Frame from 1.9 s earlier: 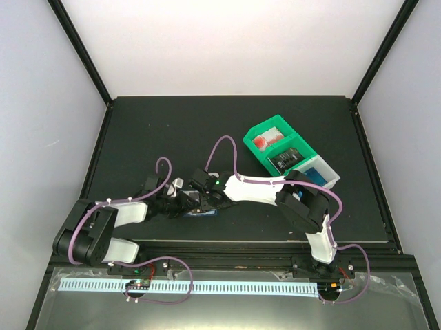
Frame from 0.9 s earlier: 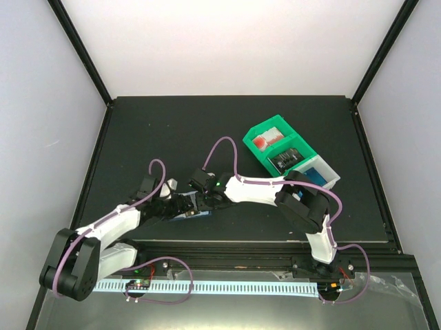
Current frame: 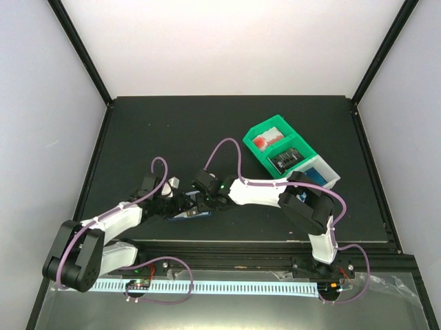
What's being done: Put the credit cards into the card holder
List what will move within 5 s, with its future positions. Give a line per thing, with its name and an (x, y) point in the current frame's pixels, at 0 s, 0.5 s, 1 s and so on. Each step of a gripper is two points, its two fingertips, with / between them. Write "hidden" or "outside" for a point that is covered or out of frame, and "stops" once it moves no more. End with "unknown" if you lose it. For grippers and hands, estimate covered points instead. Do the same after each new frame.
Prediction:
black credit card: (196, 204) (197, 204) (198, 204) (200, 204) (199, 204) (199, 203) (201, 202) stops

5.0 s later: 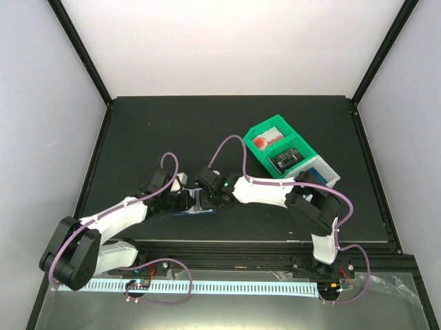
black credit card: (203, 200) (205, 199) (206, 198) (203, 197) (195, 198) (188, 199) stops
left gripper: (195, 204)/(194, 199) (195, 207)/(194, 201) (196, 206)/(194, 201) (195, 206)/(194, 200) (186, 205)/(186, 198) (179, 203)/(180, 193) (178, 202)/(180, 191) (178, 205)/(183, 191) (177, 207)/(183, 190) (181, 204)/(188, 188) (190, 197)/(196, 184)
right gripper: (203, 208)/(201, 201) (202, 208)/(200, 201) (201, 207)/(200, 200) (200, 206)/(199, 202) (193, 203)/(192, 199) (184, 204)/(183, 197) (184, 200)/(185, 190) (220, 184)/(219, 172) (264, 175)/(262, 162) stops

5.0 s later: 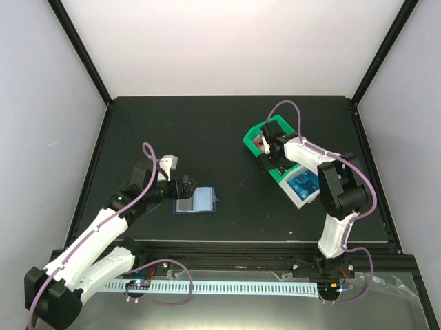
black credit card: (286, 160) (286, 160) (286, 160) (286, 160) (286, 160) (281, 156) (247, 160) (212, 168) (195, 174) (199, 178) (203, 184)
left gripper: (190, 197)/(196, 184) (192, 197)/(199, 185) (192, 197)/(199, 185) (192, 198)/(199, 185) (192, 198)/(198, 186) (192, 198)/(198, 186) (189, 198)/(202, 183) (191, 193)/(201, 181) (197, 186)/(196, 181) (199, 190)/(199, 184) (183, 203)/(191, 190)
right gripper: (265, 173)/(262, 163) (265, 173)/(262, 163) (266, 171)/(263, 162) (267, 169)/(264, 161) (268, 167)/(265, 159) (272, 161)/(269, 155) (247, 159)/(246, 155) (216, 163)/(216, 160) (201, 170)/(200, 166) (203, 182)/(202, 178) (206, 186)/(206, 183)

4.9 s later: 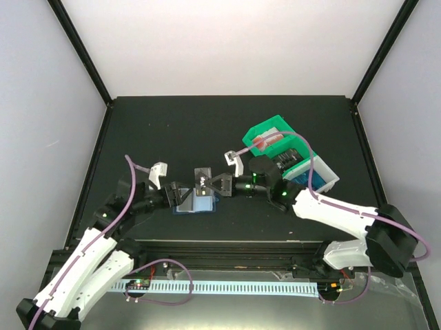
black credit card: (203, 181) (203, 196) (196, 194) (198, 195) (195, 197) (192, 198) (187, 198) stops
left gripper: (183, 202)/(193, 188) (179, 208)/(182, 198) (178, 208)/(181, 197) (178, 209)/(180, 199) (178, 209)/(178, 199) (177, 208)/(178, 199) (177, 209)/(178, 200) (175, 208)/(176, 199) (174, 206)/(174, 196) stops
right gripper: (206, 184)/(206, 181) (204, 198)/(204, 194) (197, 196)/(197, 193) (200, 197)/(200, 193) (196, 199)/(196, 195) (192, 199)/(192, 196) (188, 199)/(188, 196) (186, 199)/(186, 196) (185, 200)/(185, 196) (185, 200)/(186, 195) (192, 198)/(191, 191)

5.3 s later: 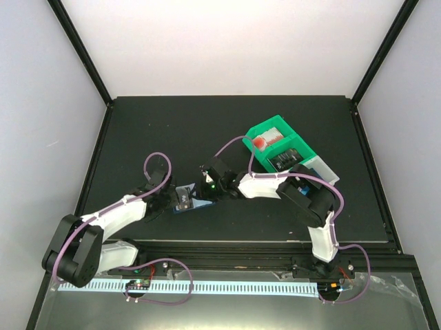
left gripper: (177, 205)/(176, 195) (177, 205)/(177, 195) (178, 205)/(177, 195) (178, 205)/(177, 195) (178, 205)/(177, 195) (177, 205)/(177, 195) (173, 202)/(173, 188) (176, 204)/(181, 185) (179, 203)/(186, 188) (182, 205)/(186, 195) (183, 206)/(185, 198)
right gripper: (196, 197)/(195, 189) (193, 198)/(192, 190) (189, 198)/(189, 192) (191, 205)/(188, 196) (195, 216)/(190, 202) (195, 214)/(190, 199) (202, 206)/(196, 191) (248, 196)/(244, 182) (237, 194)/(233, 180) (209, 196)/(205, 183) (198, 198)/(195, 185)

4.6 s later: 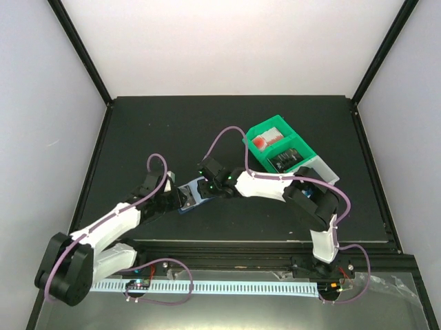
black credit card: (186, 197) (186, 197) (185, 197) (184, 197) (182, 198) (180, 199) stops
left gripper: (183, 206)/(186, 197) (183, 207)/(185, 199) (183, 207)/(185, 199) (181, 205)/(182, 197) (179, 199)/(181, 192) (178, 194)/(180, 186) (176, 196)/(177, 188) (172, 195)/(173, 188) (170, 196)/(171, 187) (171, 197)/(172, 189) (172, 200)/(174, 191)
right gripper: (202, 197)/(198, 184) (197, 198)/(194, 185) (190, 199)/(187, 189) (186, 198)/(183, 191) (185, 199)/(183, 193) (184, 200)/(183, 195) (188, 197)/(184, 191) (185, 198)/(180, 194) (181, 201)/(174, 198) (188, 200)/(182, 195) (211, 192)/(207, 181)

